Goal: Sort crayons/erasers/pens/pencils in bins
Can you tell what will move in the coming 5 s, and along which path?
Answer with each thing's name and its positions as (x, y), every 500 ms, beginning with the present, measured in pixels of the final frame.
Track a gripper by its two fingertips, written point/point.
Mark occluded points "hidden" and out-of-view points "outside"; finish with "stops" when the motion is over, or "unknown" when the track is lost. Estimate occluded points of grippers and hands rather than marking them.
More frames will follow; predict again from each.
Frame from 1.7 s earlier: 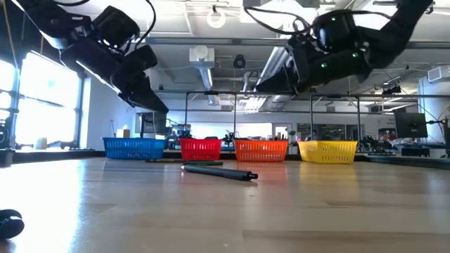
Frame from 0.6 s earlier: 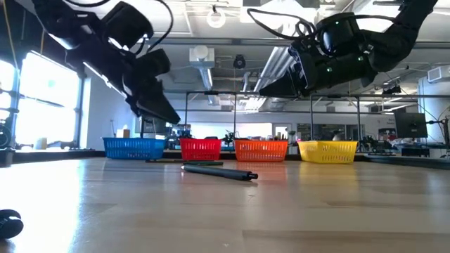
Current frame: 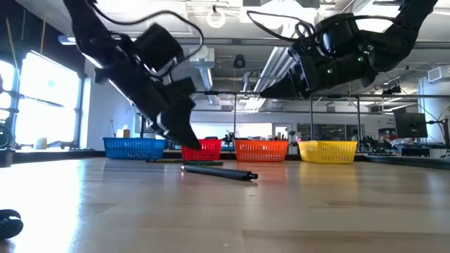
dark green crayon: (203, 163) (203, 163) (203, 163) (204, 136) hidden hidden hidden hidden hidden hidden hidden
robot's left gripper: (195, 148)/(199, 148) (191, 167)/(193, 168) (188, 168)/(189, 168) (191, 137)/(191, 137) (195, 120)/(196, 120) (197, 141)/(198, 141) (196, 139)/(198, 140) (204, 108)/(204, 108) (190, 87)/(190, 87) (186, 87)/(186, 87) (179, 91)/(179, 91)
robot's right gripper: (261, 95)/(261, 95) (262, 96)/(262, 96) (262, 97)/(262, 97) (262, 97)/(262, 97) (262, 96)/(262, 96) (262, 96)/(262, 96) (262, 98)/(262, 98) (262, 97)/(262, 97) (258, 98)/(258, 98) (244, 94)/(244, 94) (207, 136)/(213, 138)

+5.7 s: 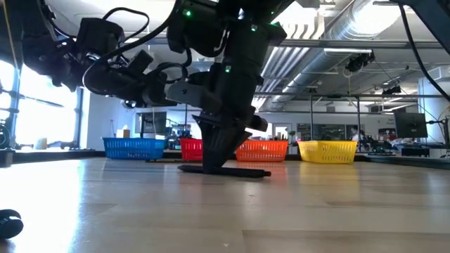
black pen: (224, 171) (232, 150) (239, 128) (246, 113) (250, 125) (254, 137) hidden hidden hidden hidden hidden
robot's left gripper: (177, 104)/(177, 104) (180, 104)/(180, 104) (183, 102)/(183, 102) (185, 99)/(185, 99) (187, 94)/(187, 94) (187, 99)/(187, 99) (185, 101)/(185, 101) (184, 106)/(184, 106) (186, 105)/(186, 105) (189, 121)/(189, 121) (160, 134)/(160, 134)
robot's right gripper: (223, 178)/(226, 178) (251, 125)/(252, 125) (252, 97)/(252, 97) (242, 110)/(242, 110) (249, 125)/(250, 125) (252, 139)/(252, 139) (252, 140)/(255, 140) (243, 117)/(244, 117) (246, 99)/(246, 99) (283, 77)/(283, 77) (294, 76)/(294, 76)

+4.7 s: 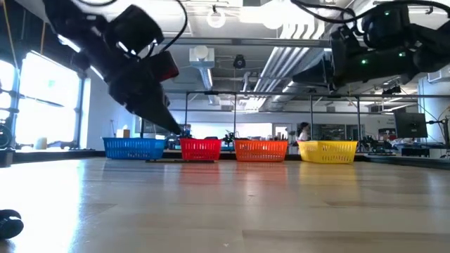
black pen: (8, 223) (8, 223) (8, 223) (5, 224) (21, 215) (69, 190) (147, 137) (206, 89) (220, 69) (223, 67) (223, 68)
robot's left gripper: (180, 132)/(180, 132) (135, 134)/(135, 134) (8, 136)/outside outside outside outside (110, 148)/(109, 147) (187, 105)/(187, 104) (206, 91)/(206, 90) (214, 84)/(214, 83) (214, 85)/(214, 84)
robot's right gripper: (292, 79)/(292, 79) (294, 76)/(294, 76) (294, 76)/(294, 76) (294, 76)/(294, 76) (294, 76)/(294, 76) (294, 77)/(294, 77) (294, 78)/(294, 78) (294, 76)/(294, 76) (288, 73)/(288, 73) (247, 63)/(250, 74) (220, 58)/(224, 69)

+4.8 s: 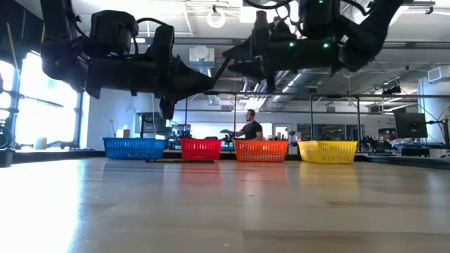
black pen: (223, 67) (224, 69) (229, 68) (245, 101) (259, 129) hidden hidden hidden hidden hidden hidden
robot's left gripper: (214, 85)/(214, 84) (213, 86)/(214, 85) (212, 95)/(214, 87) (211, 101)/(213, 92) (211, 100)/(212, 95) (211, 99)/(211, 98) (209, 108)/(209, 108) (209, 108)/(209, 108) (209, 108)/(209, 108) (209, 108)/(209, 108) (212, 104)/(212, 104)
robot's right gripper: (225, 56)/(229, 67) (221, 62)/(222, 67) (225, 61)/(225, 62) (235, 86)/(236, 86) (257, 137)/(258, 136) (257, 140)/(259, 139) (251, 118)/(252, 118) (265, 101)/(265, 101) (292, 95)/(292, 95) (376, 108)/(374, 112) outside

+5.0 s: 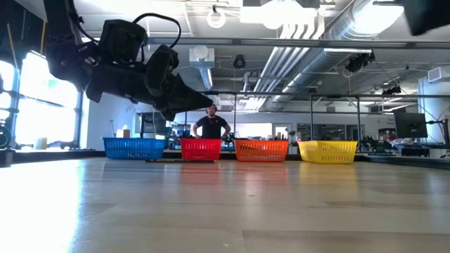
pink eraser: hidden hidden hidden hidden hidden (253, 102) (251, 92) (249, 82) (248, 77) (248, 75) (248, 71)
robot's left gripper: (212, 104)/(212, 104) (212, 104)/(212, 104) (212, 104)/(212, 104) (212, 106)/(212, 106) (209, 110)/(209, 110) (212, 89)/(212, 89) (224, 81)/(224, 76) (230, 76)/(231, 68) (231, 75)/(232, 66) (236, 74)/(237, 66) (244, 74)/(246, 66)
robot's right gripper: outside outside outside outside (372, 124)/(371, 125) (257, 105)/(257, 106) (250, 85)/(249, 86) (250, 88)/(250, 89) (251, 78)/(251, 80) (252, 75)/(251, 76) (252, 75)/(251, 76)

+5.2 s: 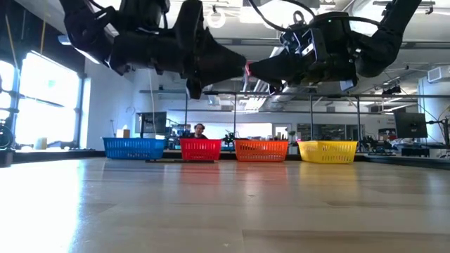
pink eraser: (247, 69) (247, 64) (247, 63) (246, 61) (245, 59) (239, 56) (226, 49) (213, 43) (176, 89) (157, 115) hidden
robot's left gripper: (244, 72)/(246, 63) (241, 66)/(246, 55) (246, 53)/(250, 44) (248, 54)/(252, 46) (250, 49)/(251, 48) (249, 51)/(249, 51) (239, 34)/(239, 34) (218, 40)/(218, 40) (181, 87)/(181, 87) (159, 128)/(159, 128) (156, 138)/(157, 138)
robot's right gripper: (251, 70)/(250, 71) (250, 64)/(249, 65) (250, 64)/(250, 65) (249, 55)/(248, 56) (248, 53)/(247, 55) (251, 51)/(244, 59) (248, 56)/(242, 65) (249, 63)/(243, 69) (247, 67)/(246, 67) stops

